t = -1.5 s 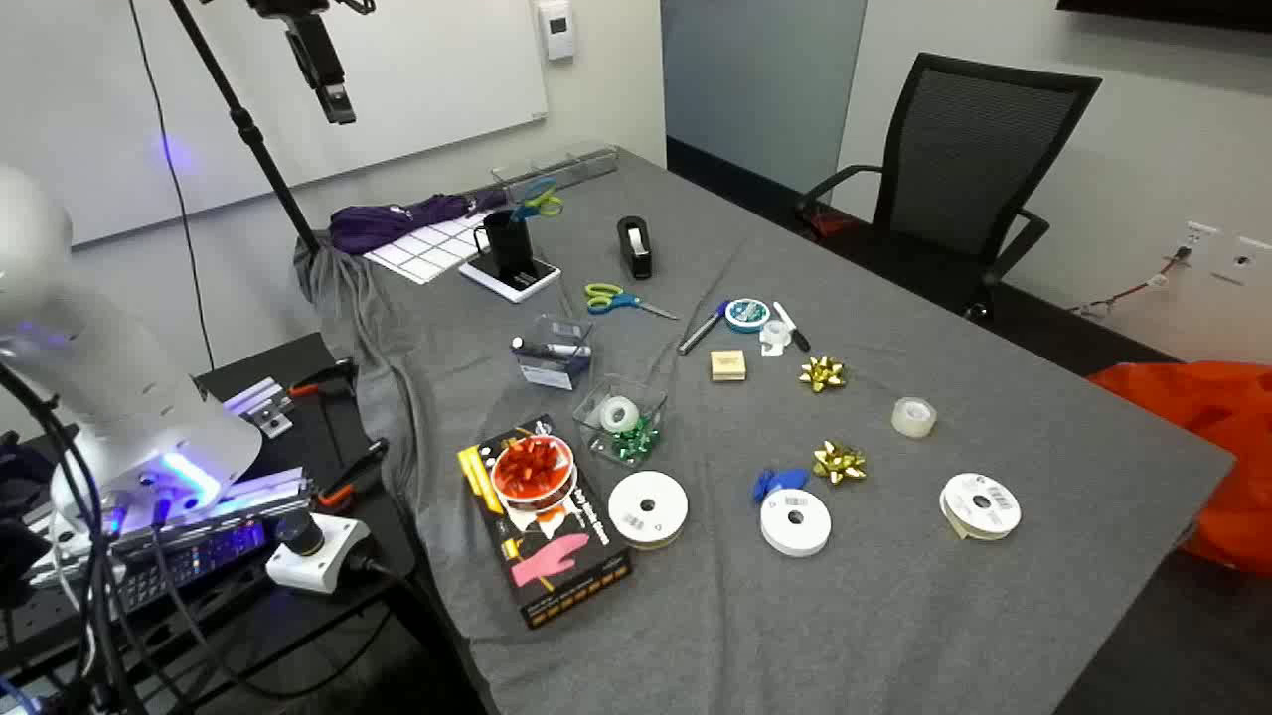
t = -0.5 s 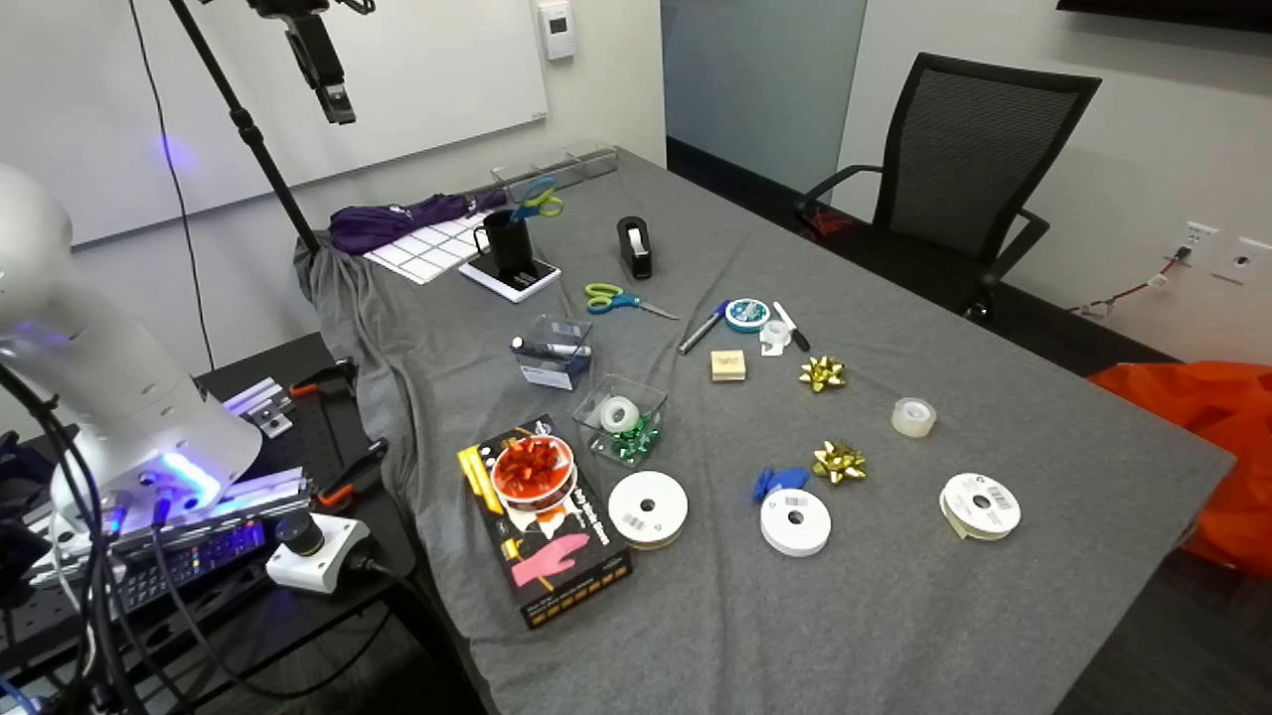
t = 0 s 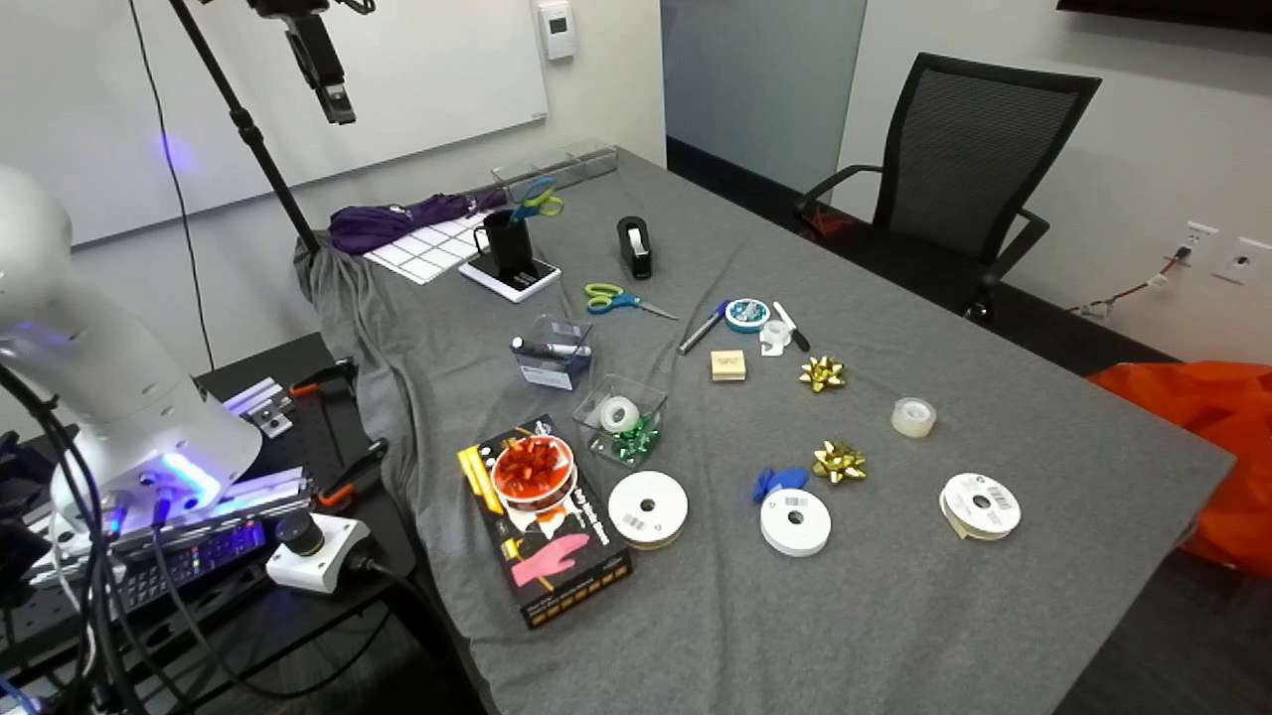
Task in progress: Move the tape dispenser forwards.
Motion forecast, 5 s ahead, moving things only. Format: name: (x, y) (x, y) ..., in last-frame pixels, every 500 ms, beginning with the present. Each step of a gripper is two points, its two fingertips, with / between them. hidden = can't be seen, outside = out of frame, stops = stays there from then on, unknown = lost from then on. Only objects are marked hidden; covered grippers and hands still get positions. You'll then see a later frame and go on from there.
gripper: (350, 118)/(339, 118) (350, 118)/(339, 118) (350, 118)/(339, 118) (352, 118)/(339, 119) (401, 110)/(371, 111) (497, 108)/(459, 108) (509, 108)/(470, 108) (522, 109)/(485, 107) (571, 120)/(532, 116) (609, 136)/(560, 138) (625, 136)/(574, 141)

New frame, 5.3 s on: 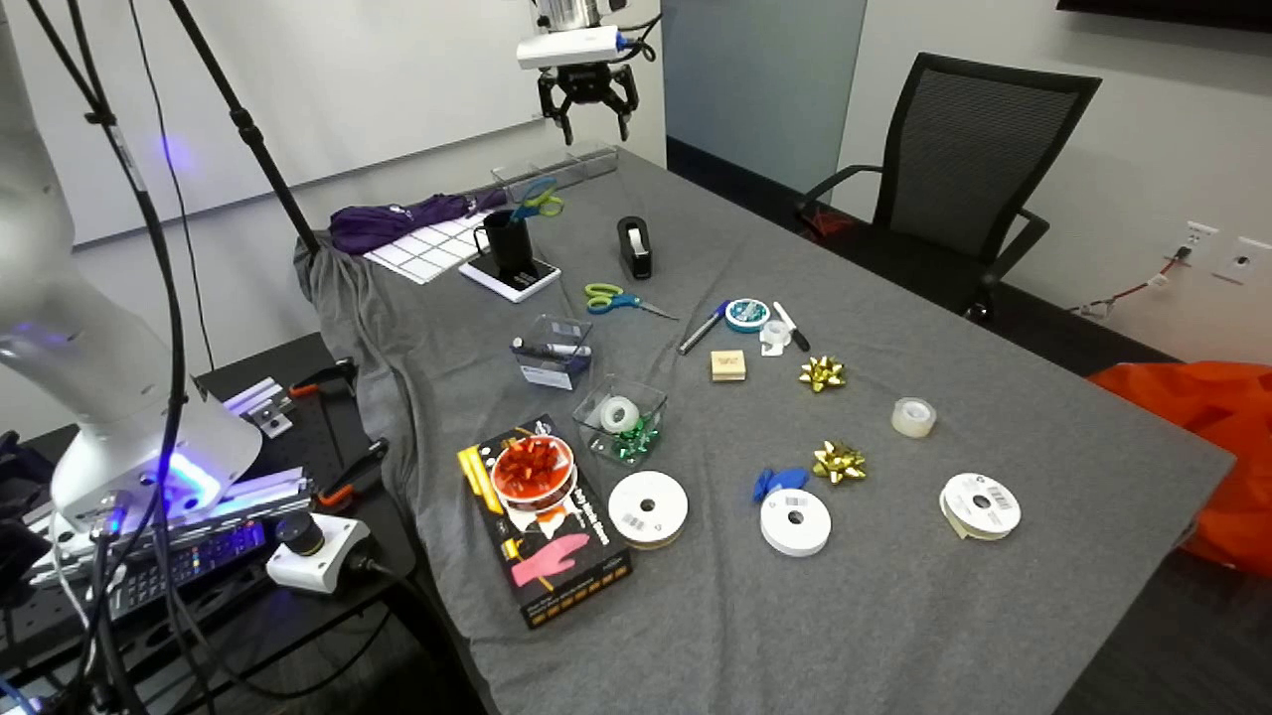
black tape dispenser: (634, 246) (634, 246) (634, 246) (634, 246) (634, 246) (634, 246) (634, 246) (634, 241) (633, 224) (621, 219) (581, 245)
gripper: (625, 136)/(574, 142) (640, 179)/(592, 188) (651, 208)/(605, 216) (658, 230)/(615, 237) (660, 237)/(620, 245) (656, 246)/(618, 255) (648, 253)/(624, 259) (650, 244)/(625, 250) (653, 215)/(627, 221) (637, 222)/(610, 229) (591, 240)/(568, 252)

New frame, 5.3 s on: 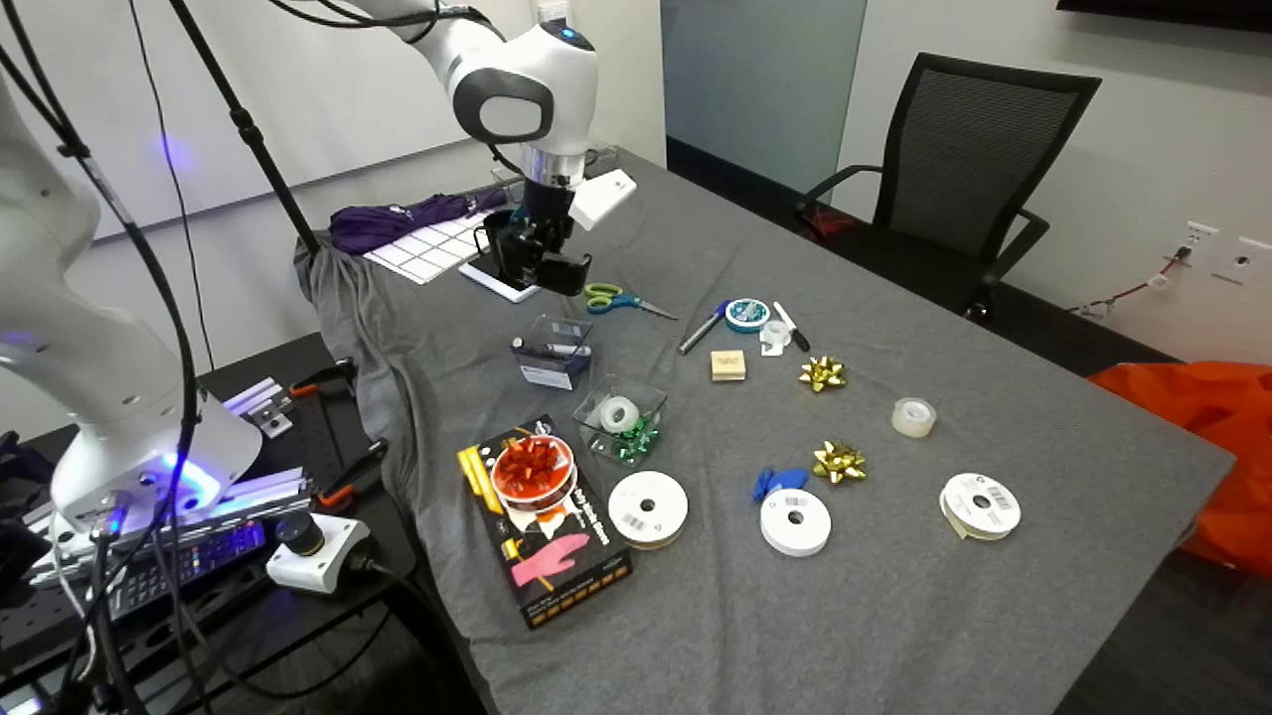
black tape dispenser: (547, 268) (514, 269) (502, 260) (494, 298) (478, 298) (484, 292) (469, 293) (452, 293) (450, 302) (452, 312) (464, 314)
gripper: (553, 265)/(535, 281) (518, 267)/(510, 286) (506, 258)/(510, 278) (498, 297)/(500, 320) (481, 299)/(480, 324) (484, 287)/(475, 313) (483, 293)/(463, 316) (471, 289)/(445, 307) (479, 301)/(449, 316) stops

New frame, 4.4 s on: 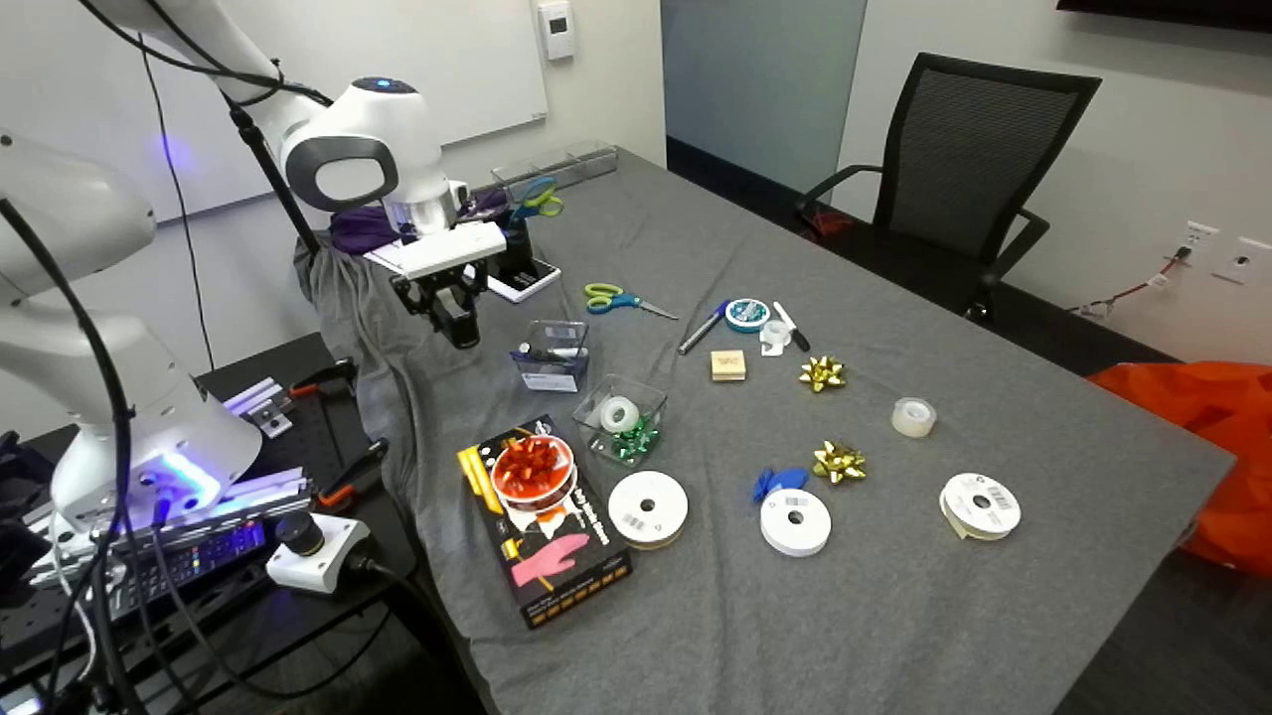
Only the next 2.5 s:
black tape dispenser: (449, 312) (461, 314) (473, 316) (488, 320) (506, 330) (511, 330)
gripper: (473, 313)/(440, 326) (477, 309)/(445, 321) (490, 311)/(458, 324) (508, 318)/(478, 330) (526, 328)/(494, 341) (541, 316)/(496, 334)

